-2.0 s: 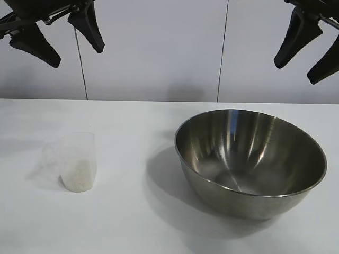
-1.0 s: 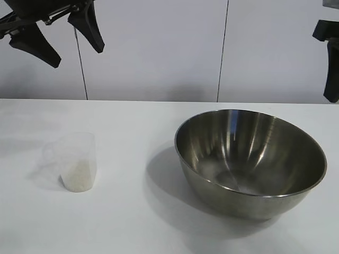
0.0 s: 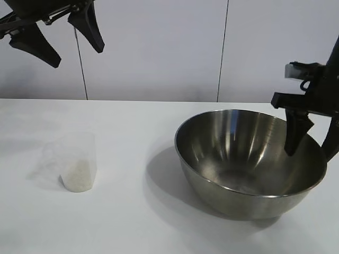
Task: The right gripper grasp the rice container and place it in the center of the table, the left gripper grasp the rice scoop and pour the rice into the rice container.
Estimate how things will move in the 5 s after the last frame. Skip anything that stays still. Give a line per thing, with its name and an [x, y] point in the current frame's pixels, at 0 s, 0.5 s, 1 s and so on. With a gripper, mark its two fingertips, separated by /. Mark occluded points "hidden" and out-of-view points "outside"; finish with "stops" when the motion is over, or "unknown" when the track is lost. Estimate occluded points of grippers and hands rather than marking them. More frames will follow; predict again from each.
stainless steel bowl: [251, 164] [234, 158] [220, 117] [168, 140] [172, 165] [172, 169] stops
left gripper: [57, 67]/[101, 52] [57, 67]/[101, 52] [57, 67]/[101, 52] [57, 67]/[101, 52] [57, 67]/[101, 52] [57, 67]/[101, 52] [57, 67]/[101, 52] [57, 67]/[101, 52] [57, 67]/[101, 52] [54, 67]/[98, 53] [31, 74]/[77, 69]
right gripper: [289, 155]/[325, 160] [276, 170]/[289, 174] [262, 135]/[275, 140] [219, 155]/[232, 160] [225, 175]/[236, 175] [208, 173]/[243, 178] [240, 119]/[279, 128] [272, 64]/[315, 77] [275, 66]/[317, 78] stops

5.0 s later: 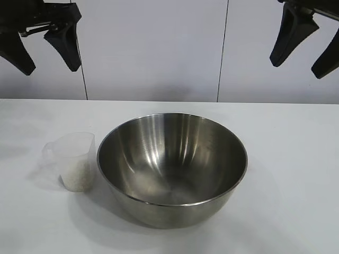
left gripper: [30, 74]/[75, 70] [10, 12]/[57, 12] [25, 33]/[28, 24] [3, 119]/[6, 108] [22, 153]/[24, 144] [35, 211]/[38, 202] [46, 185]/[48, 177] [50, 183]/[51, 175] [57, 170]/[57, 161] [58, 166]/[54, 154] [59, 161]/[52, 148]

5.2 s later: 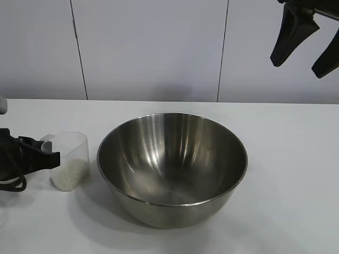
clear plastic rice scoop: [67, 160] [75, 136] [76, 110] [82, 87] [111, 84] [142, 85] [156, 84] [149, 87] [142, 90] [141, 83] [149, 86]
left gripper: [59, 160]/[51, 146] [58, 140]/[54, 125] [52, 107]/[54, 94] [53, 76]/[61, 66] [90, 63]/[96, 55] [131, 53]/[134, 46] [156, 52]/[160, 43] [154, 57]/[157, 48] [151, 61]/[154, 53] [151, 55]/[155, 48] [161, 59]/[164, 52]

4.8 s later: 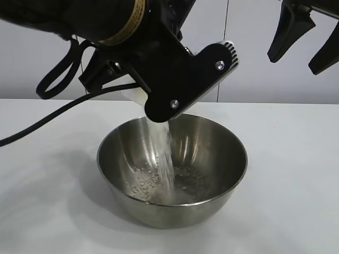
clear plastic rice scoop: [151, 87] [146, 83] [139, 70] [137, 66] [143, 75] [147, 101] hidden hidden hidden [15, 80] [17, 111]
left gripper: [163, 60]/[166, 53] [159, 57]/[162, 50] [153, 46]/[156, 39] [151, 42]/[154, 35] [155, 50]/[159, 43] [147, 68]/[153, 63] [111, 32]/[119, 22] outside outside outside outside

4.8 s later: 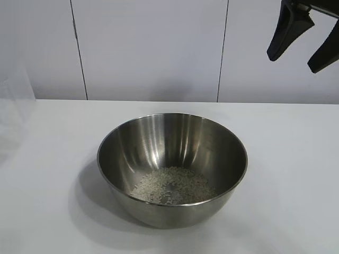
clear plastic rice scoop: [12, 90] [23, 134] [31, 164] stops
left gripper: outside outside [19, 170]/[10, 156] [17, 171]/[15, 157] outside outside [45, 8]/[42, 2] outside outside outside outside

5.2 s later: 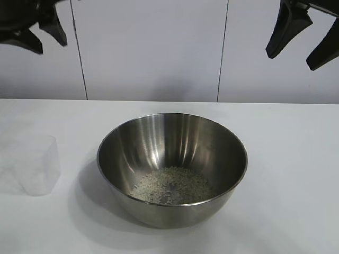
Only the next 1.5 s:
left gripper: [41, 53]/[65, 45] [55, 51]/[82, 43] [69, 49]/[100, 41] [68, 52]/[100, 44]

